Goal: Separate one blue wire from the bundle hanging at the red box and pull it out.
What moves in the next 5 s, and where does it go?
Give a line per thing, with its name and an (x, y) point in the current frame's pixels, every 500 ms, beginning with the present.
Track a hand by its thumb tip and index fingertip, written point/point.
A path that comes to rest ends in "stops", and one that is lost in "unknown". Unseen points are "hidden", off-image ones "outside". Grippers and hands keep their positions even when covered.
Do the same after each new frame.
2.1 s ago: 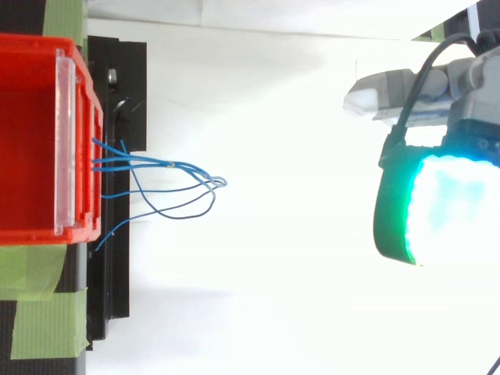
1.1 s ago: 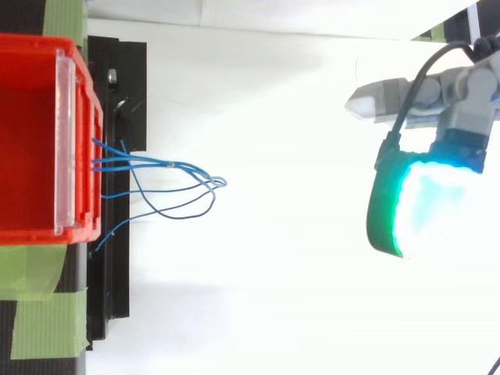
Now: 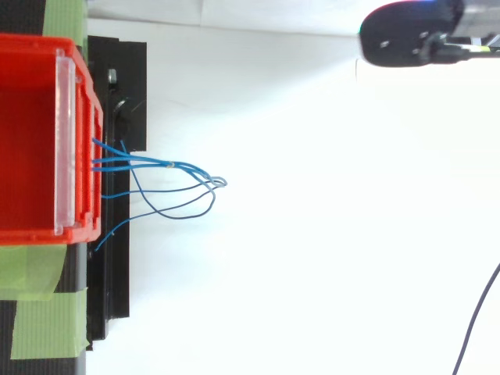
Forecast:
robot hand: (367, 12)/(344, 0) (288, 92)/(266, 45) (223, 155)/(208, 98) (197, 182)/(183, 123) (189, 193)/(175, 131) (184, 201)/(176, 136) (180, 192)/(178, 127) (174, 181)/(175, 115) (171, 195)/(173, 128) (174, 191)/(182, 128) (155, 215)/(161, 151)

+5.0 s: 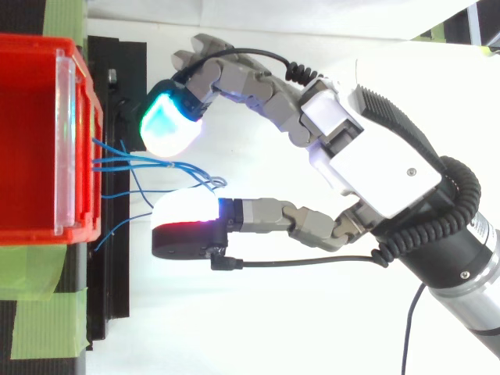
robot hand: (155, 215)/(161, 151) (155, 216)/(168, 159) (161, 204)/(173, 151) (156, 203)/(169, 152) (152, 204)/(163, 156) (149, 206)/(159, 162) (145, 208)/(154, 167) (150, 198)/(159, 163) (158, 185)/(166, 157) (162, 178)/(171, 154) (163, 176)/(172, 151)

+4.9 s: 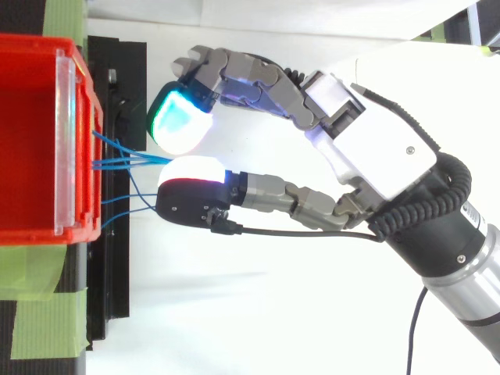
blue wire bundle: (159, 176) (160, 179) (164, 186) (159, 181) (162, 185) (165, 188) (166, 185) (168, 187) (177, 196) (189, 203) (204, 199)
robot hand: (163, 173)/(173, 149) (159, 185)/(171, 159) (154, 188)/(159, 166) (156, 181)/(155, 167) (157, 177)/(151, 166) (158, 174)/(148, 165) (162, 171)/(151, 166) (173, 176)/(161, 173) (190, 183)/(175, 184) (195, 186)/(181, 189) (205, 183)/(192, 189)

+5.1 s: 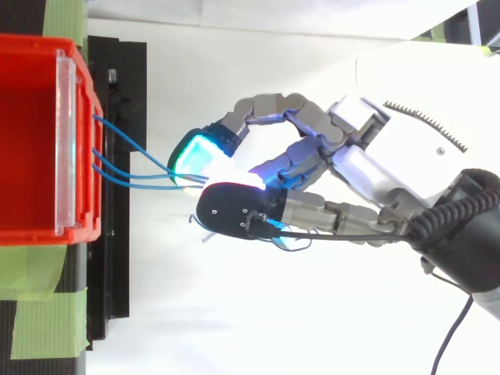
blue wire bundle: (208, 197) (217, 191) (224, 190) (230, 186) (232, 187) (234, 181) (250, 164) (261, 151) (264, 144) (265, 142) (260, 148)
robot hand: (208, 182)/(195, 188) (220, 174)/(207, 180) (224, 166)/(210, 174) (228, 161)/(216, 169) (231, 163)/(220, 170) (231, 154)/(219, 160) (256, 130)/(245, 136) (273, 113)/(263, 117) (279, 105)/(272, 103) (282, 103)/(276, 98) (273, 108)/(268, 104)

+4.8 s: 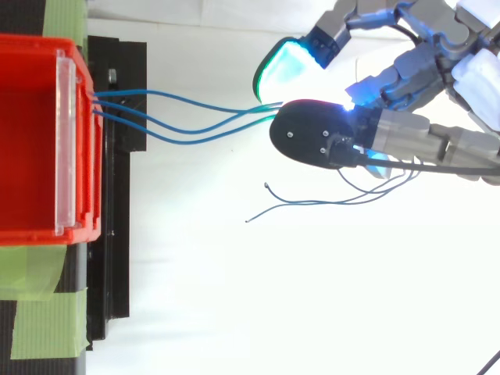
blue wire bundle: (265, 145) (252, 154) (237, 194) (234, 199) (236, 204) (238, 214) (239, 225) (244, 222) (251, 218) (252, 223) (237, 249)
robot hand: (280, 105)/(276, 102) (262, 111)/(257, 109) (241, 165)/(226, 165) (238, 185)/(223, 182) (241, 196)/(226, 188) (243, 202)/(227, 196) (244, 206)/(228, 204) (245, 209)/(231, 209) (247, 219)/(238, 217) (249, 239)/(242, 235) (244, 279)/(232, 279)

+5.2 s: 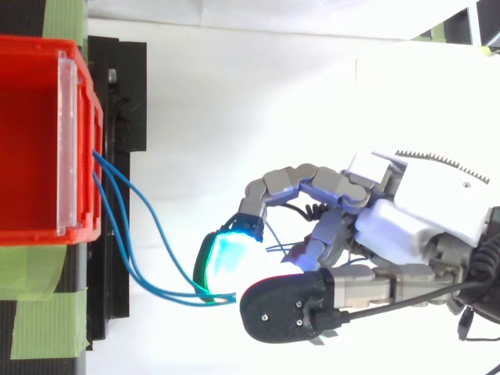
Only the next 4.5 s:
blue wire bundle: (231, 259) (233, 256) (234, 259) (234, 258) (234, 257) (238, 247) (258, 202) (278, 157) (278, 162) (272, 179)
robot hand: (241, 295)/(227, 296) (250, 290)/(234, 303) (257, 295)/(236, 306) (256, 295)/(238, 304) (254, 294)/(239, 301) (261, 277)/(248, 283) (303, 203)/(288, 208) (345, 129)/(329, 133) (341, 132)/(323, 136) (327, 154)/(307, 158)

